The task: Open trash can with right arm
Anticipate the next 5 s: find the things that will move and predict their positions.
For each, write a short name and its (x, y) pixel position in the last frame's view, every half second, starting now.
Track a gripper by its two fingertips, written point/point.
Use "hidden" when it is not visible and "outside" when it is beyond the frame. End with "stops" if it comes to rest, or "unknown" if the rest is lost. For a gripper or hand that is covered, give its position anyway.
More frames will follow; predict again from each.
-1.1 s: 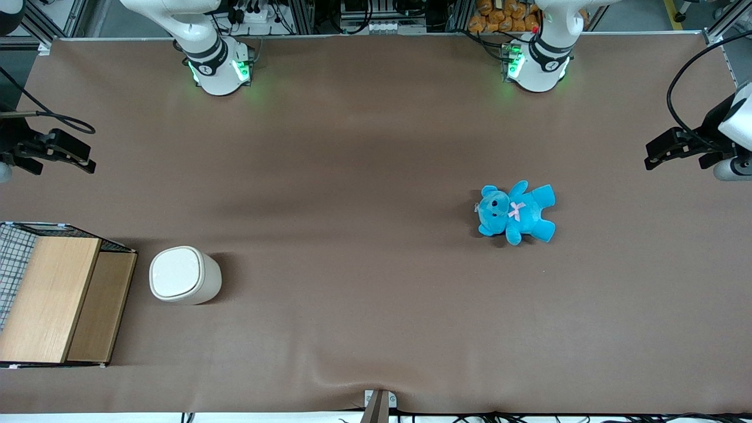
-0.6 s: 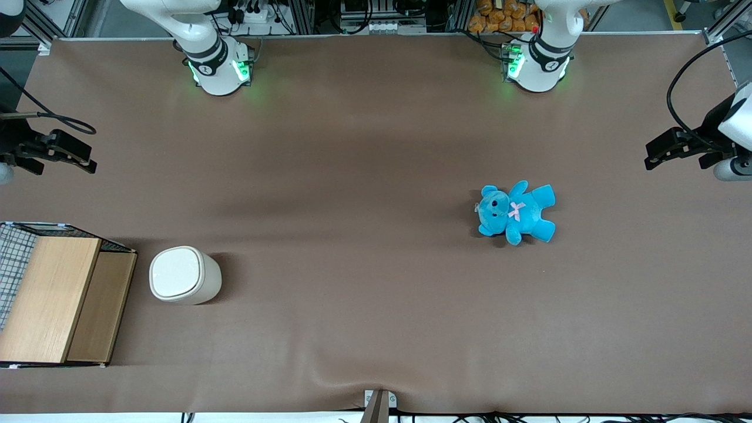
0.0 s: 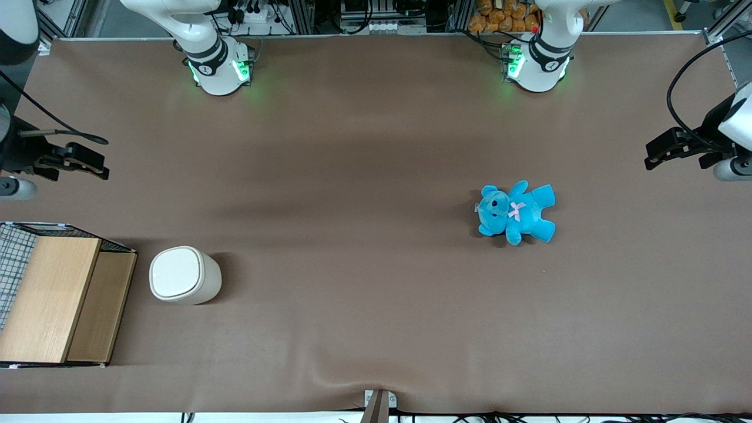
gripper: (62, 177)/(107, 176) (83, 193)/(127, 190) (105, 223)/(141, 220) (130, 248)/(143, 246) (149, 265)/(150, 265) (156, 279)/(157, 279) (156, 281)/(156, 281) (157, 282)/(158, 281) (151, 265)/(151, 265) (162, 243)/(164, 243) (134, 226)/(162, 222)

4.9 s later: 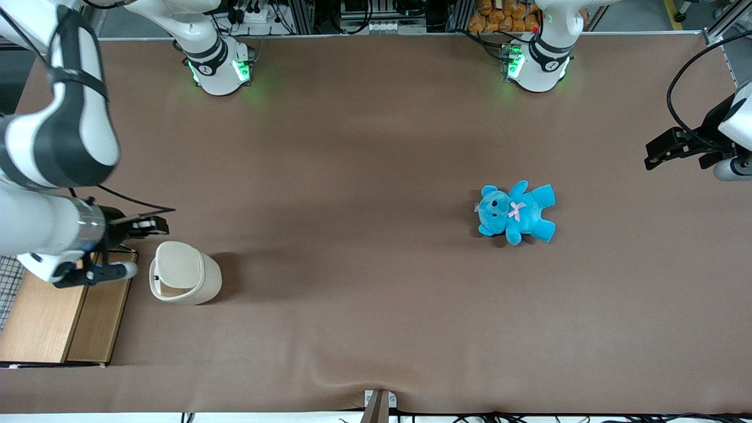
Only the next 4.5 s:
gripper: (146, 233)/(166, 229) (101, 206)/(143, 200) (63, 175)/(109, 169) (50, 134)/(96, 129) (43, 128)/(91, 125) (41, 140)/(89, 137) (38, 144)/(87, 141) stops

